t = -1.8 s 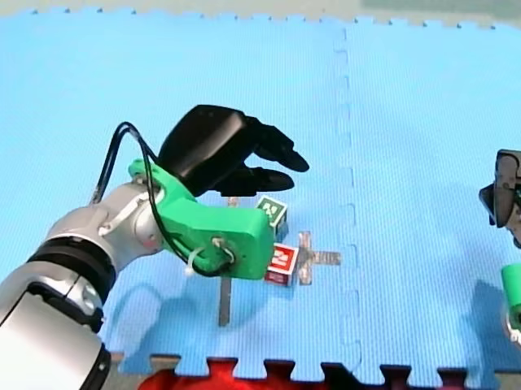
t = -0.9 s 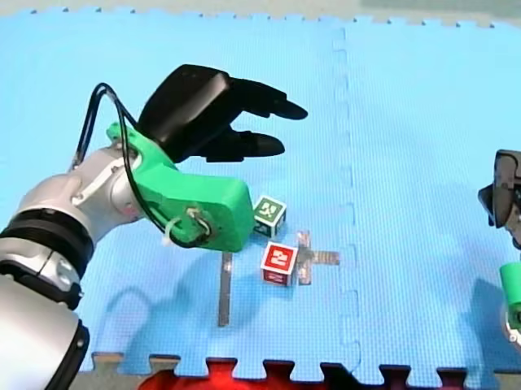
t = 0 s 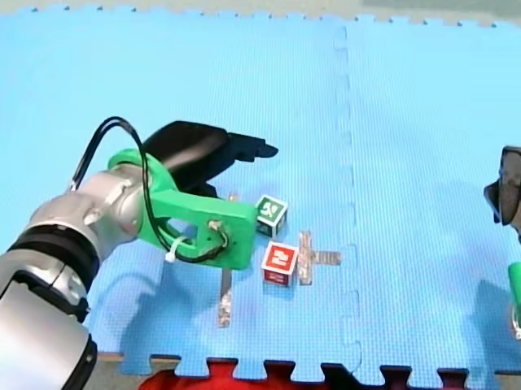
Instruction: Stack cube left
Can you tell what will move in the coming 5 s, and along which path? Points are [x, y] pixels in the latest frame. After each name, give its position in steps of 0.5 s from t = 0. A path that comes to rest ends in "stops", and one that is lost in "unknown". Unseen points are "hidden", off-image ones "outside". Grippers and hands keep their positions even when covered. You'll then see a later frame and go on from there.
green cube: [269, 216] [269, 216] [269, 218] [269, 221] [268, 224] [266, 223] [280, 183] [296, 107] [299, 106] [294, 141] [271, 165]
robot's left hand: [216, 211] [224, 224] [225, 236] [227, 237] [229, 234] [225, 233] [238, 199] [256, 115] [254, 118] [251, 148] [226, 171]

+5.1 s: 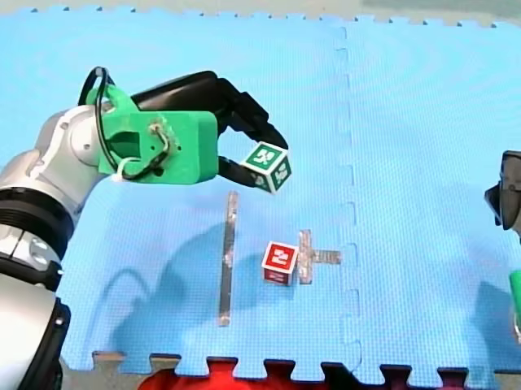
green cube: [267, 167] [258, 197] [269, 197] [279, 203] [278, 225] [271, 235] [273, 230] [276, 228] [283, 233] stops
robot's left hand: [220, 175] [213, 202] [227, 206] [239, 218] [236, 234] [227, 238] [225, 236] [235, 230] [242, 232] stops
robot's right hand: [474, 179] [476, 177] [473, 178] [471, 176] [472, 172] [472, 174] [471, 174] [467, 174] [463, 172] [464, 171] [467, 170]

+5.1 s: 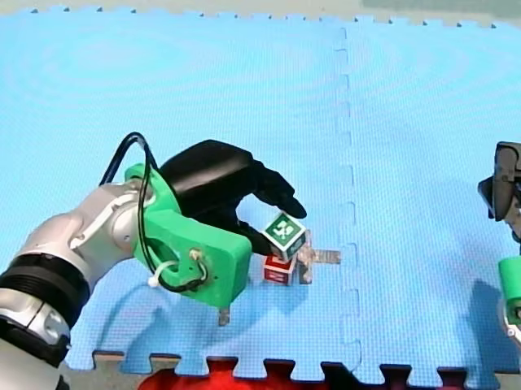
green cube: [285, 236] [285, 238] [287, 239] [285, 241] [285, 241] [283, 244] [281, 249] [281, 250] [282, 246] [284, 242] [287, 243]
robot's left hand: [243, 236] [243, 238] [244, 238] [243, 239] [242, 239] [241, 244] [242, 250] [244, 252] [246, 250] [255, 244] [238, 258]

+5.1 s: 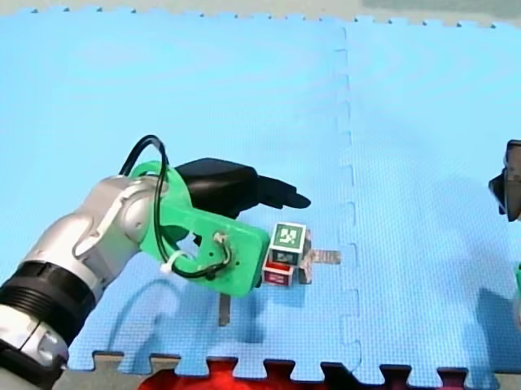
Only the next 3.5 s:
robot's left hand: [236, 260] [233, 260] [183, 242] [172, 234] [219, 202] [201, 186] [199, 178] [196, 163]
robot's right hand: [477, 170] [477, 169] [475, 172] [477, 173] [473, 175] [491, 184] [500, 186] [489, 187]

